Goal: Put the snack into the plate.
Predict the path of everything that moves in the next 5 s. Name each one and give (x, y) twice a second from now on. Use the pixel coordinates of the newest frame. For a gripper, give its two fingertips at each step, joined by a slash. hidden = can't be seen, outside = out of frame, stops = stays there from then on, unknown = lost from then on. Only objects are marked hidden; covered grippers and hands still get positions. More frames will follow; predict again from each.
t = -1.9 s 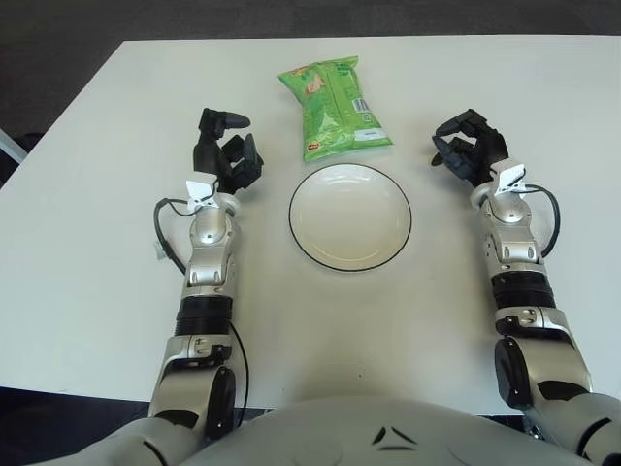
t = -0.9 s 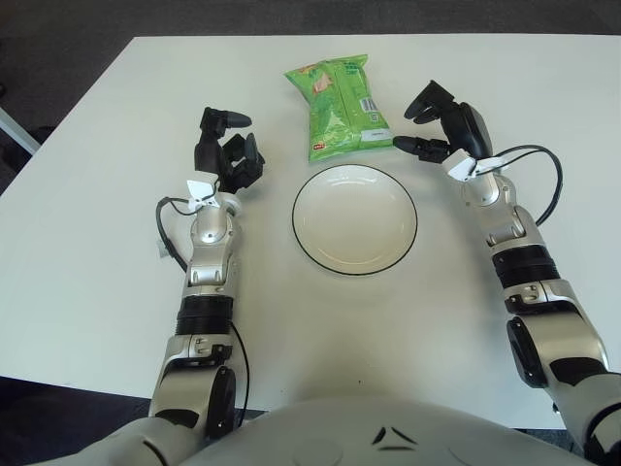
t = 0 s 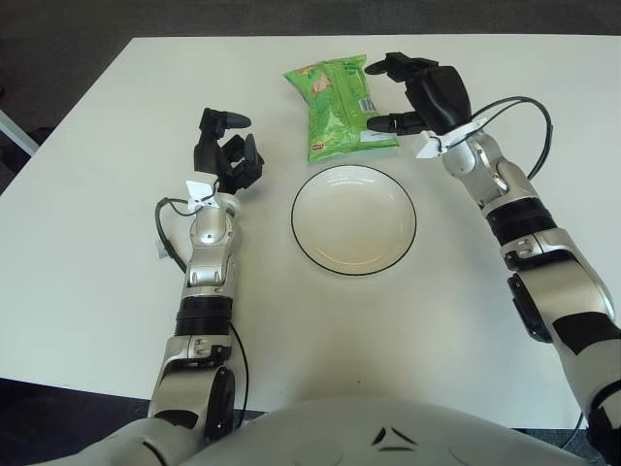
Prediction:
green snack bag: (340, 108) (340, 108) (341, 108) (342, 109) (345, 109) (357, 108) (386, 111) (410, 121) (430, 139) (443, 149) (456, 158)
right gripper: (368, 123)/(366, 71) (353, 105)/(346, 49) (335, 111)/(326, 63) (322, 117)/(311, 77) (327, 126)/(318, 92) (344, 129)/(334, 94) (378, 135)/(363, 99) (407, 148)/(388, 110) (431, 169)/(408, 127) (446, 179)/(423, 133) (462, 189)/(438, 139)

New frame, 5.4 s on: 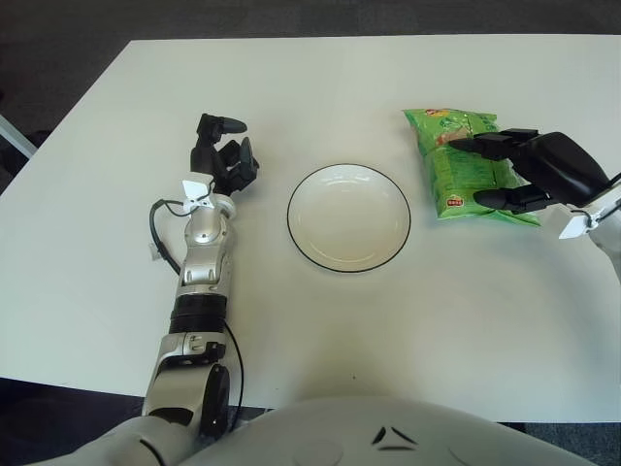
green snack bag: (467, 166) (470, 167) (470, 167) (469, 167) (468, 166) (467, 166) (473, 161) (484, 151) (490, 143) stops
right gripper: (475, 197)/(449, 144) (479, 190)/(457, 130) (479, 173)/(473, 106) (475, 186)/(470, 117) (470, 199)/(467, 129) (466, 213)/(465, 141) (448, 236)/(446, 166) (447, 228)/(453, 155) (448, 210)/(469, 139) (451, 198)/(473, 132) (451, 192)/(472, 140)

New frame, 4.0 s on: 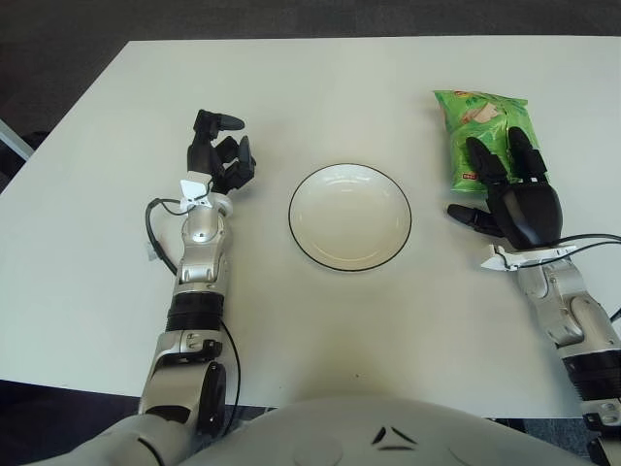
green snack bag: (490, 143) (487, 143) (486, 143) (488, 143) (495, 142) (502, 140) (504, 141) stops
right gripper: (448, 210)/(469, 139) (451, 198)/(473, 132) (451, 192)/(472, 140) (449, 197)/(467, 163) (447, 205)/(462, 166) (444, 210)/(457, 153) (447, 200)/(468, 132) (448, 195)/(473, 120) (459, 186)/(485, 107) (476, 169)/(504, 92) (486, 156)/(516, 90)

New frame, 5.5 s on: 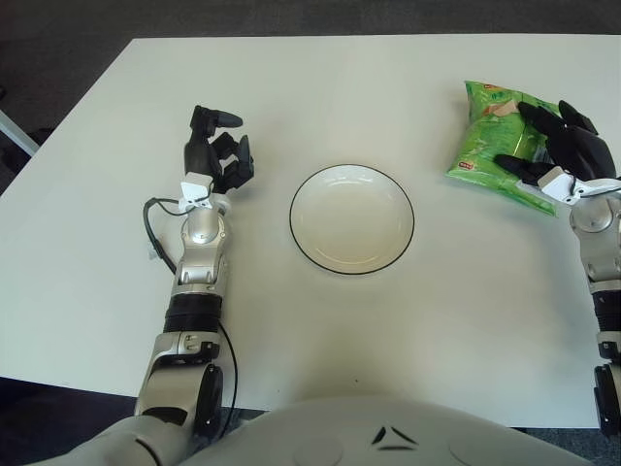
green snack bag: (507, 143) (509, 143) (507, 143) (505, 142) (506, 139) (510, 139) (493, 124) (471, 104) (450, 85) (421, 83) (392, 105)
right gripper: (496, 159)/(519, 104) (496, 156)/(517, 107) (492, 158)/(514, 110) (491, 160)/(515, 112) (499, 158)/(528, 114) (505, 156)/(535, 115) (491, 143)/(521, 97) (473, 126)/(502, 75) (454, 109)/(483, 52) (427, 109)/(452, 48) (398, 129)/(417, 68)

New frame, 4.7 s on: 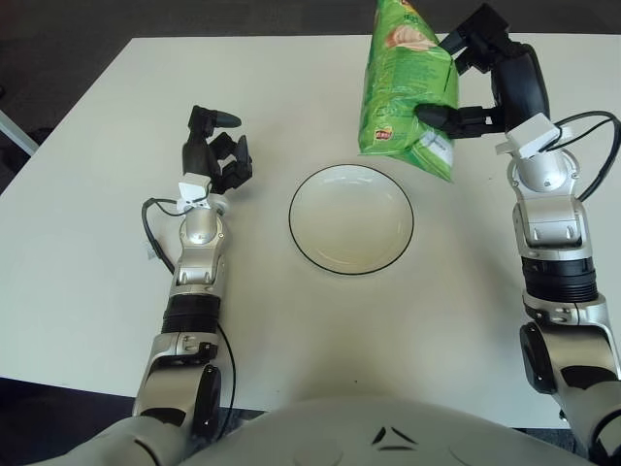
green snack bag: (409, 84) (381, 118) (357, 152) (358, 183) (363, 212) (356, 220) stops
right gripper: (415, 111)/(439, 49) (387, 141)/(403, 80) (364, 171)/(372, 113) (369, 197)/(369, 142) (381, 218)/(370, 166) (397, 227)/(355, 168) (404, 224)/(357, 154) (420, 201)/(378, 120) (454, 149)/(435, 54) (491, 118)/(494, 26) (523, 116)/(536, 44)

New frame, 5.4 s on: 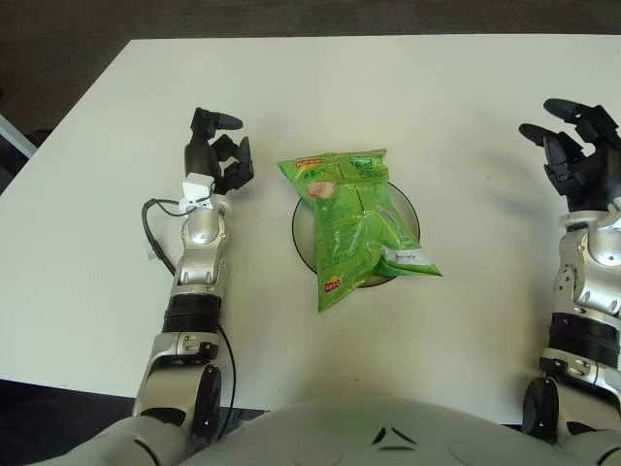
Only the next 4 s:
left gripper: (245, 138)/(242, 124) (246, 138)/(242, 125) (246, 138)/(242, 126) (249, 139)/(245, 127) (252, 140)/(247, 127) (259, 141)/(255, 128) stops
right gripper: (545, 139)/(544, 104) (527, 146)/(525, 120) (508, 154)/(506, 136) (504, 153)/(499, 142) (504, 150)/(494, 146) (487, 161)/(474, 162) (484, 163)/(472, 164) (482, 165)/(471, 165) (479, 166)/(470, 166)

